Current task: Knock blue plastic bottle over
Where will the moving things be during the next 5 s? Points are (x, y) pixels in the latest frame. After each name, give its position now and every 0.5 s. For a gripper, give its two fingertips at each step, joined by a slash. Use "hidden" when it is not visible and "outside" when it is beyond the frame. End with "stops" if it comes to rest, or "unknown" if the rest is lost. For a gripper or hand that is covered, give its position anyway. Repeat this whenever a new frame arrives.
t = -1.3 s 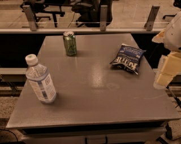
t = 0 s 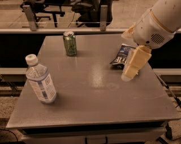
clear plastic bottle with blue and white label: (42, 81) (42, 81) (42, 81) (42, 81) (42, 81) (42, 81) (42, 81) (41, 79) (46, 74) (57, 70) (69, 66)
robot gripper with yellow fingers: (125, 79)/(122, 36) (104, 83)/(101, 40) (84, 85)/(82, 42) (65, 85)/(67, 44) (52, 89)/(56, 48) (44, 93)/(48, 51) (37, 93)/(40, 58) (34, 87)/(38, 65) (39, 80)/(43, 62) (53, 77)/(54, 59) (66, 73)/(65, 57)

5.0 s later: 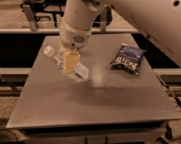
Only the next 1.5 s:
clear plastic bottle with blue and white label: (69, 66) (72, 69) (75, 71) (77, 73)
robot gripper with yellow fingers: (66, 73)/(65, 57) (71, 76)/(68, 61) (75, 80)/(70, 65) (77, 82)/(72, 67)

